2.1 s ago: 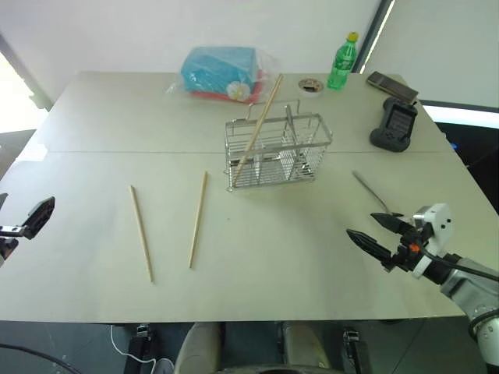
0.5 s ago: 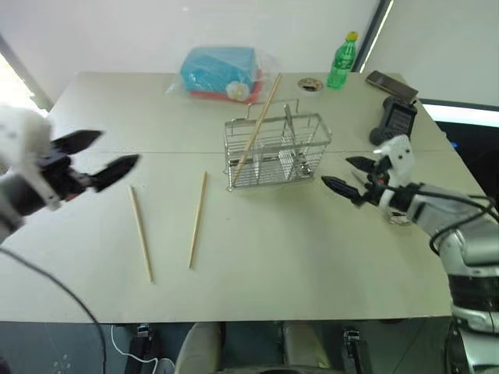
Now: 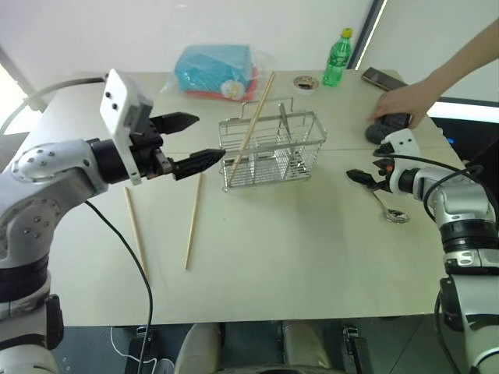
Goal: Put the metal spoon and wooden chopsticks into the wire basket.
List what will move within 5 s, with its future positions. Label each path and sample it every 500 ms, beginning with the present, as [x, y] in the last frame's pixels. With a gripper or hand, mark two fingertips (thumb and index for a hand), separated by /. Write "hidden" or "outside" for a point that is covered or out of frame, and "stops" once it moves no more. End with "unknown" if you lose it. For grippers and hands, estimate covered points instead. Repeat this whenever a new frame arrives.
metal spoon: [379, 198] [379, 198] [379, 197] [378, 171] [362, 74] [305, 86] [291, 118] [284, 140] [285, 141] [289, 140] [289, 140]
black handheld controller: [389, 121] [373, 93] [374, 94] [370, 93] [369, 93] [368, 92] [362, 91] [359, 91] [363, 92] [368, 93] [368, 93]
left gripper: [226, 151]/[200, 118] [230, 171]/[207, 139] [230, 182]/[210, 148] [228, 174]/[207, 140] [210, 143]/[183, 113] [203, 123]/[173, 95] [202, 118]/[171, 90] [189, 125]/[157, 99] [148, 158]/[128, 143] [112, 195]/[107, 193] [140, 194]/[134, 190]
right gripper: [346, 172]/[373, 162] [353, 189]/[379, 180] [365, 193]/[379, 188] [369, 168]/[374, 166] [357, 73]/[362, 70] [299, 85]/[305, 83] [281, 84]/[298, 84] [289, 71]/[318, 65] [304, 124]/[323, 102] [311, 204]/[314, 168] [302, 206]/[312, 177]
human hand: [410, 127]/[372, 118] [376, 106]/[354, 78] [391, 106]/[371, 82] [456, 101]/[439, 94] outside outside outside outside outside outside outside

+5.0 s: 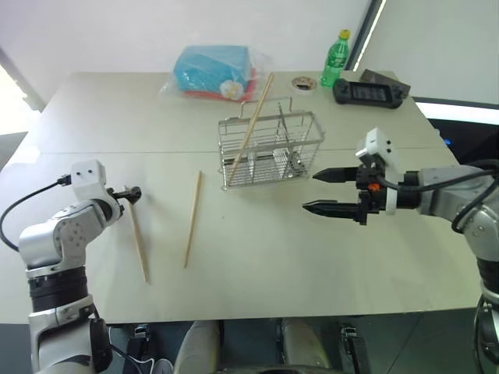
wooden chopstick: [136, 234] [140, 233] [129, 238] [92, 123] [170, 55] [210, 57] [229, 57] [236, 77] [228, 117] [226, 120] [224, 122]
left gripper: [140, 194]/[134, 190] [131, 191]/[126, 187] [127, 192]/[124, 189] [74, 67]/[70, 65] [169, 0]/[165, 0] [215, 0]/[211, 0] [239, 0]/[232, 0] [260, 0]/[241, 0] [269, 13]/[230, 13] [208, 78]/[187, 76] [166, 136]/[159, 133]
right gripper: [302, 206]/[312, 177] [297, 202]/[309, 173] [293, 201]/[306, 173] [292, 201]/[305, 175] [287, 202]/[303, 177] [289, 206]/[309, 182] [289, 206]/[311, 183] [289, 203]/[312, 180] [288, 199]/[311, 177] stops

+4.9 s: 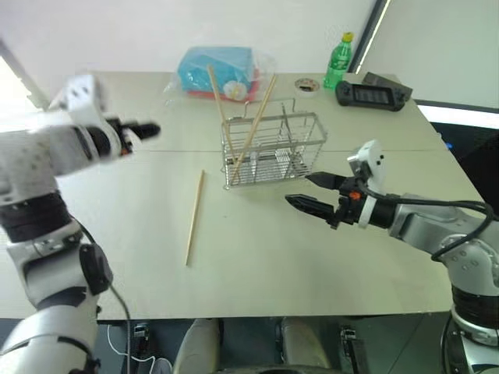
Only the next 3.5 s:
metal spoon: [292, 140] [292, 140] [296, 142] [298, 142] [297, 141] [295, 141] [295, 141] [281, 140]
wooden chopstick: [224, 122] [224, 122] [228, 125] [230, 124] [228, 123] [226, 123] [226, 123] [213, 125]
wooden chopstick: [195, 218] [195, 218] [198, 218] [176, 184] [150, 53] [239, 54] [257, 122] [242, 123]
black handheld controller: [371, 94] [371, 94] [375, 97] [378, 98] [376, 96] [374, 95] [374, 95] [359, 90]
left gripper: [160, 129]/[153, 127] [192, 161]/[186, 157] [207, 178]/[203, 174] [185, 141]/[181, 138] [132, 0]/[127, 0] [242, 0]/[238, 0] [288, 0]/[246, 0] [191, 9]/[150, 0]
right gripper: [285, 196]/[305, 176] [287, 203]/[307, 181] [289, 206]/[310, 185] [290, 204]/[311, 183] [288, 202]/[310, 180] [288, 205]/[310, 185] [292, 203]/[317, 185] [306, 184]/[331, 166]

